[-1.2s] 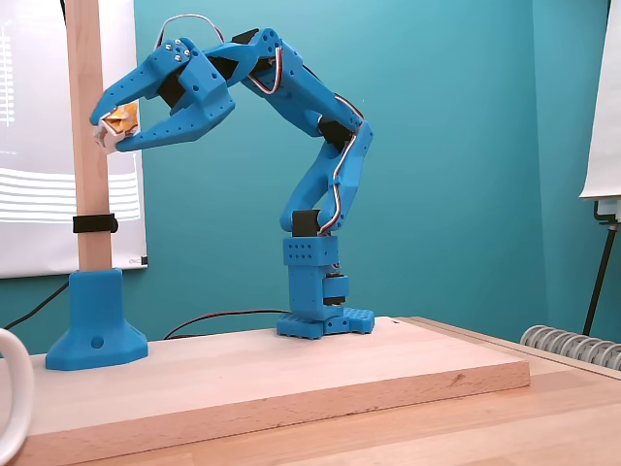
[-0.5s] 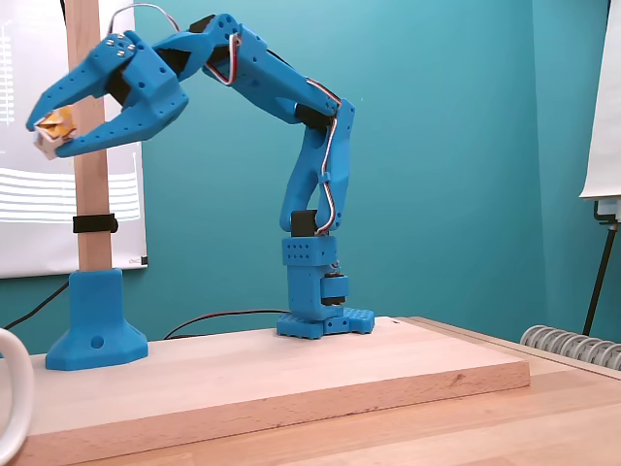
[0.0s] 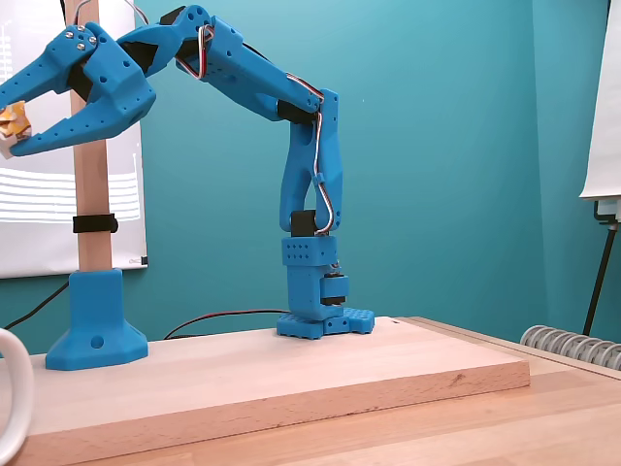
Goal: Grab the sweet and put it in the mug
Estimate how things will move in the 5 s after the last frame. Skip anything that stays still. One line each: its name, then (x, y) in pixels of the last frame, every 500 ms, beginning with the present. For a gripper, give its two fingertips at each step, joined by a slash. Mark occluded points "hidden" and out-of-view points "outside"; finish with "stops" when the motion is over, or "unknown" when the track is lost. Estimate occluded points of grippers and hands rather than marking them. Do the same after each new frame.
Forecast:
sweet in orange and white wrapper: (11, 128) (10, 129) (5, 140) (5, 143) (6, 147) (8, 153) hidden hidden hidden (13, 156) (56, 145)
white mug with black lettering: (14, 396) (14, 396) (14, 396) (14, 396) (49, 391) (94, 384) (103, 382) stops
gripper: (16, 151)/(4, 140) (16, 152)/(4, 140) (12, 165)/outside (12, 165)/outside (12, 165)/outside (12, 165)/outside (20, 185)/(7, 175) (8, 188)/outside outside (14, 178)/(1, 167) (60, 170)/(47, 158)

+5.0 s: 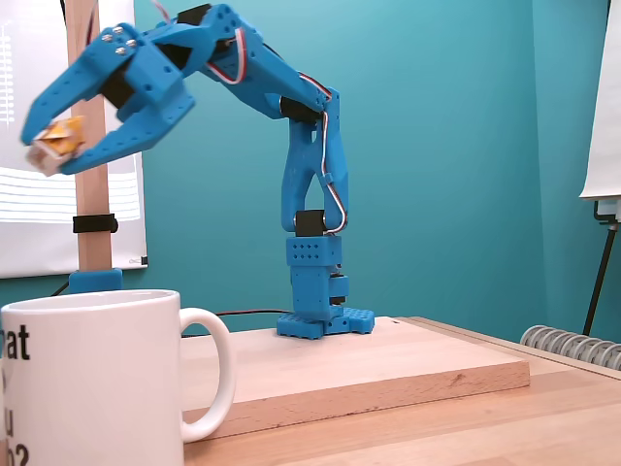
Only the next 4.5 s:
sweet in orange and white wrapper: (56, 145) (86, 156) (87, 190) hidden hidden hidden hidden hidden hidden hidden
gripper: (60, 170)/(47, 158) (93, 183)/(79, 170) (94, 216)/(80, 205) (94, 223)/(59, 197) (94, 222)/(68, 203) (113, 157)/(111, 155) (260, 224)/(259, 222) (358, 334)/(358, 333) (372, 319)/(372, 317) (372, 319)/(372, 317)

